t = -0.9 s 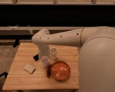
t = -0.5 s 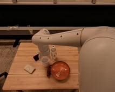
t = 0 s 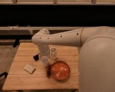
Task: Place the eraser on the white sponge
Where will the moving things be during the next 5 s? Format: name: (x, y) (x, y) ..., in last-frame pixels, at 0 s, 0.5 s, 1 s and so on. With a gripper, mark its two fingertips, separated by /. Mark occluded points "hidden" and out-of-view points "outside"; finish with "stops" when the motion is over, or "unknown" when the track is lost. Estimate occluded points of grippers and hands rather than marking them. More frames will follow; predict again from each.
black eraser: (38, 56) (38, 56) (38, 56) (38, 56) (38, 56) (38, 56) (38, 56) (39, 56) (39, 56) (39, 56) (36, 58)
robot's right gripper: (40, 60)/(51, 59) (40, 60)/(51, 59) (40, 60)/(51, 59) (40, 59)/(51, 58) (32, 55)/(43, 53) (28, 53)/(38, 52) (30, 55)/(40, 55) (34, 56)/(42, 56) (35, 56)/(43, 58) (36, 56)/(43, 58) (37, 55)/(38, 56)

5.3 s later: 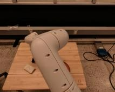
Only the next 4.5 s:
black eraser: (35, 59) (33, 60) (30, 64) (29, 69) (27, 69) (27, 68) (28, 68) (29, 67) (30, 66) (30, 66)
robot's right gripper: (35, 56)/(36, 56) (33, 57)/(34, 57) (31, 60)/(31, 60) (29, 65)/(30, 65) (27, 65)/(27, 65) (26, 65)/(29, 64) (23, 66)/(33, 63) (23, 66)/(33, 64) (23, 66)/(33, 63) (23, 64)/(33, 61)

